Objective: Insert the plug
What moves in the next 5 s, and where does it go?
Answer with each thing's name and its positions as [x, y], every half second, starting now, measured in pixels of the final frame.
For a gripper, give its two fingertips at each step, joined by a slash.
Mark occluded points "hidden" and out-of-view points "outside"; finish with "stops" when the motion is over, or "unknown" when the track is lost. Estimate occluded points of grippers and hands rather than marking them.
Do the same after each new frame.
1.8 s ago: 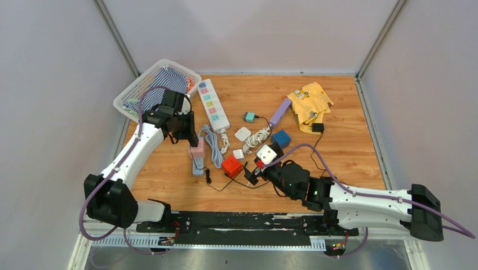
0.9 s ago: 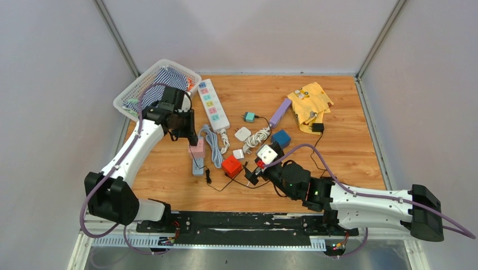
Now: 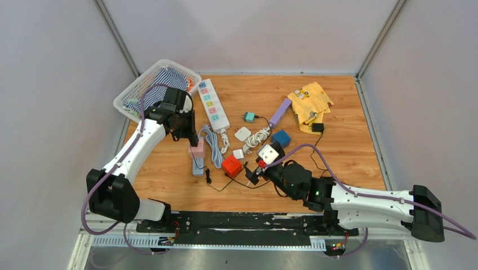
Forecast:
robot's left gripper: [192, 137]/[197, 136] [192, 137]/[197, 137] [192, 137]/[197, 137] [192, 137]/[196, 137] [193, 135]/[197, 135] [192, 137]/[197, 136] [193, 137]/[198, 137] [193, 140]/[198, 140] [194, 140]/[199, 140] [187, 148]/[204, 146] [189, 128]/[211, 129]

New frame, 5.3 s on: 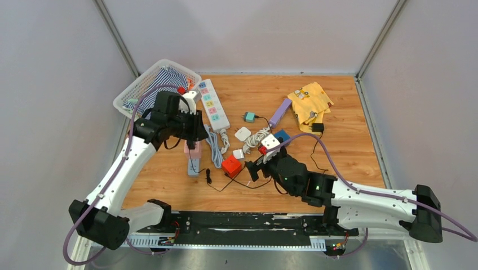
blue cube adapter: [281, 139] [281, 140] [281, 141] [281, 142] [277, 143] [259, 147] [250, 163] [248, 172] [245, 174] [244, 173] [242, 162]
robot's left gripper: [204, 134]/[208, 135] [187, 145]/[207, 146] [182, 145]/[203, 145] [185, 146]/[205, 148] [197, 145]/[214, 148] [211, 136]/[221, 143] [221, 137]/[225, 161] [236, 151]/[231, 175] [245, 158]/[236, 180] [243, 165]/[237, 179] [239, 153]/[238, 170]
robot's right gripper: [246, 160]/[265, 145] [268, 148]/[280, 144] [272, 139]/[288, 131] [275, 142]/[285, 136] [272, 141]/[283, 134] [256, 144]/[266, 138] [249, 159]/[255, 154] [248, 169]/[253, 164] [245, 171]/[249, 167] [243, 170]/[248, 166] [248, 157]/[259, 148]

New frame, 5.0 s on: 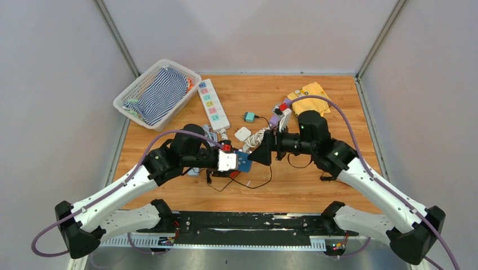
blue cube adapter: [242, 162] [232, 129] [237, 119] [244, 118] [244, 118] [241, 115] [242, 120] [240, 119] [240, 119] [253, 119] [267, 130]
robot's left gripper: [239, 153]/[238, 170] [223, 125]/[232, 135] [228, 118]/[233, 126] [236, 116]/[238, 125] [237, 116]/[237, 124] [234, 113]/[233, 120] [236, 118]/[236, 124] [234, 115]/[233, 121] [232, 116]/[231, 122] [228, 118]/[235, 125] [213, 97]/[235, 100]
robot's right gripper: [248, 157]/[259, 148] [256, 135]/[269, 125] [248, 137]/[255, 119] [247, 133]/[251, 116] [250, 133]/[252, 113] [244, 130]/[244, 111] [247, 128]/[248, 108] [243, 124]/[246, 108] [239, 122]/[240, 111] [254, 118]/[261, 108] [263, 133]/[274, 125]

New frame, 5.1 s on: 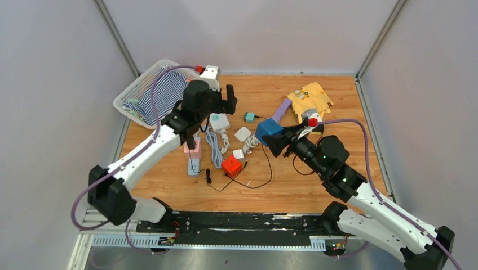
blue cube adapter: [269, 133] [287, 145] [303, 152] [308, 154] [311, 153] [314, 153] [315, 154] [313, 155] [311, 156] [310, 157] [307, 156]
purple power strip: [280, 112] [280, 112] [280, 112] [280, 112] [283, 114] [287, 127] [287, 150] [288, 157] [288, 161] stops
white coiled cord: [257, 139] [257, 139] [257, 139] [257, 139] [256, 139] [253, 142] [248, 147] [248, 149] [250, 151] stops
robot's left gripper: [215, 96]/[236, 99] [257, 101]/[273, 109] [276, 114]/[289, 123] [276, 110]/[289, 118] [278, 117]/[281, 119] [286, 118]/[289, 121] [280, 151]/[281, 154] [269, 122]/[278, 135] [241, 136]/[258, 137] [242, 149]/[258, 144] [249, 148]/[256, 145]
robot's right gripper: [264, 134]/[275, 127] [283, 147]/[296, 142] [298, 153]/[312, 149] [302, 154]/[316, 150] [304, 154]/[318, 149] [308, 153]/[323, 149] [310, 154]/[324, 150] [308, 154]/[322, 151] [306, 155]/[319, 152] stops

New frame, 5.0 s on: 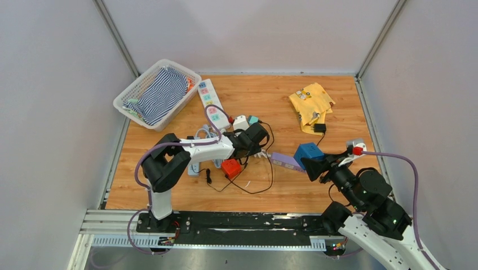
blue cube adapter: [308, 157] [293, 153] [286, 160] [289, 155] [290, 152] [291, 155] [291, 157] [290, 159] [288, 161] [287, 164] [287, 166]
purple power strip: [288, 162] [280, 164] [279, 164] [279, 161] [278, 162] [275, 163] [275, 163] [274, 163] [272, 164] [266, 162] [262, 160]
robot's left gripper: [248, 150]/[256, 147] [254, 132]/[254, 132] [249, 128]/[259, 129] [252, 149]/[263, 150] [251, 148]/[264, 148] [246, 148]/[258, 149] [244, 149]/[256, 149] [247, 148]/[258, 146] [248, 143]/[258, 142] [254, 138]/[255, 138] [251, 132]/[252, 132]
robot's right gripper: [303, 156]/[316, 152] [289, 153]/[303, 148] [282, 162]/[295, 157] [284, 159]/[298, 155] [284, 150]/[297, 148] [286, 157]/[299, 154] [285, 156]/[298, 153] [282, 156]/[295, 153] [283, 161]/[295, 158] [286, 165]/[299, 163] [273, 168]/[284, 164]

